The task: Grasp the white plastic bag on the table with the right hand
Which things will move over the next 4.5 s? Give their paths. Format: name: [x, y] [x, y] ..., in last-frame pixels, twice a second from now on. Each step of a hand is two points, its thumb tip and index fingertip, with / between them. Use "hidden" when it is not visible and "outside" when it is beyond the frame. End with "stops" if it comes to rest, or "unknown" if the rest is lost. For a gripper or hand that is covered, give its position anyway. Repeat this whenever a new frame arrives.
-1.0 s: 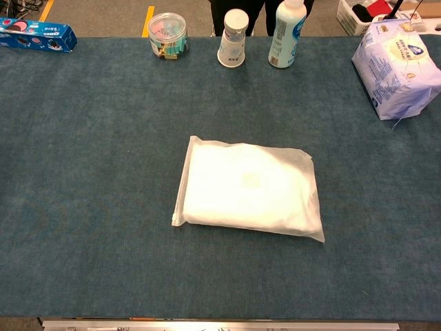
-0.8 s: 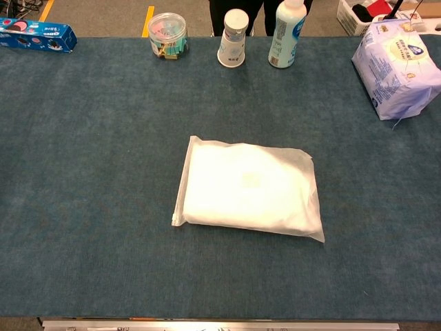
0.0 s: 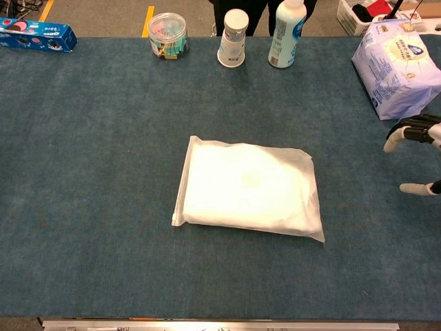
white plastic bag: [249, 188] [249, 188] [249, 188] [251, 188] [255, 188] stops
right robot hand: [401, 188]/[387, 150] [345, 203]/[311, 155] [315, 205]/[287, 161] [314, 204]/[290, 173] [317, 200]/[291, 172] [320, 201]/[311, 183] [319, 205]/[302, 181] [319, 200]/[304, 182] [332, 202]/[298, 155] [396, 184]/[361, 126]

